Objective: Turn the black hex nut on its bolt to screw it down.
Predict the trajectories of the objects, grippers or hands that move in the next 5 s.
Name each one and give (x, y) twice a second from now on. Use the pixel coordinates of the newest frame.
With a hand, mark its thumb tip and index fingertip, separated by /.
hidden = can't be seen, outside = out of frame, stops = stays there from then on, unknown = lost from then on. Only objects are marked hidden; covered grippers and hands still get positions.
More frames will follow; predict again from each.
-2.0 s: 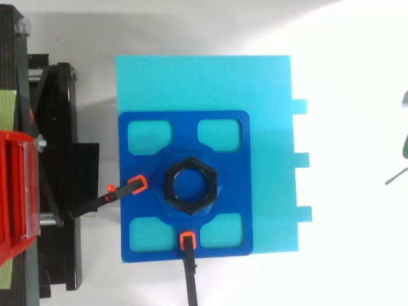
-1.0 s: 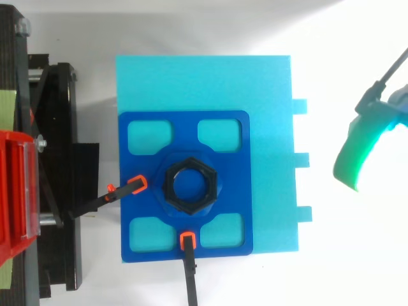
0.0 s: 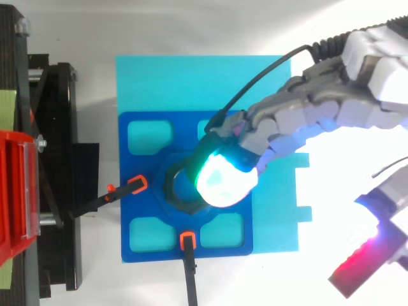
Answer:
five-fingered robot hand: (330, 256)/(217, 190) (279, 272)/(171, 205) (228, 288)/(126, 221) (221, 286)/(128, 217) (213, 282)/(129, 216) (204, 278)/(129, 217) (196, 274)/(129, 217) (203, 256)/(142, 202) (205, 256)/(144, 205) (201, 266)/(138, 215) (191, 270)/(129, 222)

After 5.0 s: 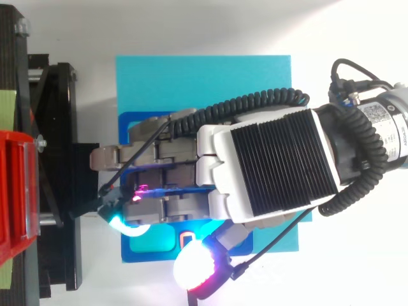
five-fingered robot hand: (191, 270)/(129, 222) (201, 274)/(143, 230) (201, 274)/(144, 230) (209, 263)/(151, 222) (213, 243)/(154, 202) (224, 215)/(161, 173) (233, 194)/(168, 148) (229, 215)/(156, 168) (219, 264)/(147, 223) (214, 281)/(143, 242) (213, 276)/(143, 237)

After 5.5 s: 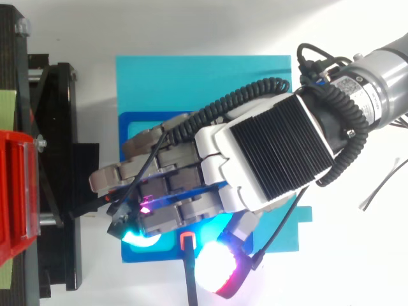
five-fingered robot hand: (212, 271)/(142, 233) (218, 251)/(148, 214) (225, 229)/(153, 192) (237, 198)/(163, 162) (249, 179)/(173, 146) (241, 201)/(161, 166) (233, 230)/(155, 196) (225, 259)/(150, 226) (218, 280)/(147, 247) (219, 266)/(150, 233) (219, 252)/(152, 220)

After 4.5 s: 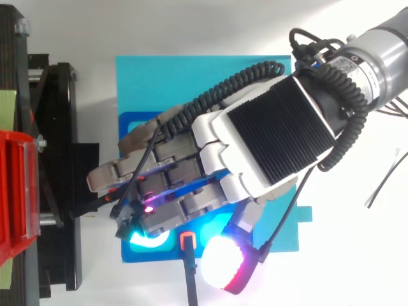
five-fingered robot hand: (219, 266)/(150, 233) (219, 252)/(152, 220) (222, 235)/(154, 204) (229, 215)/(155, 183) (247, 175)/(173, 145) (257, 173)/(177, 146) (249, 219)/(168, 192) (242, 264)/(160, 238) (240, 268)/(161, 241) (240, 262)/(161, 234) (236, 264)/(159, 236)

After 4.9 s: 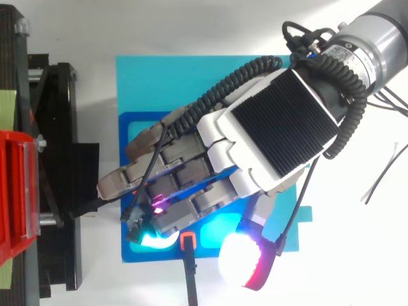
five-fingered robot hand: (238, 264)/(160, 235) (230, 267)/(154, 240) (226, 269)/(151, 243) (228, 267)/(153, 242) (232, 258)/(157, 233) (237, 246)/(161, 224) (244, 234)/(166, 215) (247, 224)/(167, 208) (249, 208)/(162, 188) (264, 182)/(175, 162) (266, 186)/(171, 166)

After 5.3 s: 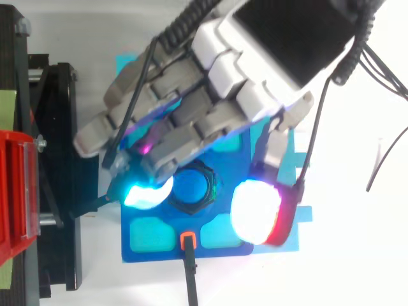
five-fingered robot hand: (253, 217)/(149, 194) (207, 282)/(112, 247) (210, 279)/(127, 245) (204, 257)/(129, 227) (205, 237)/(131, 217) (219, 246)/(129, 210) (227, 258)/(132, 225) (228, 271)/(133, 242) (225, 289)/(131, 264) (225, 297)/(131, 274) (226, 294)/(134, 269)

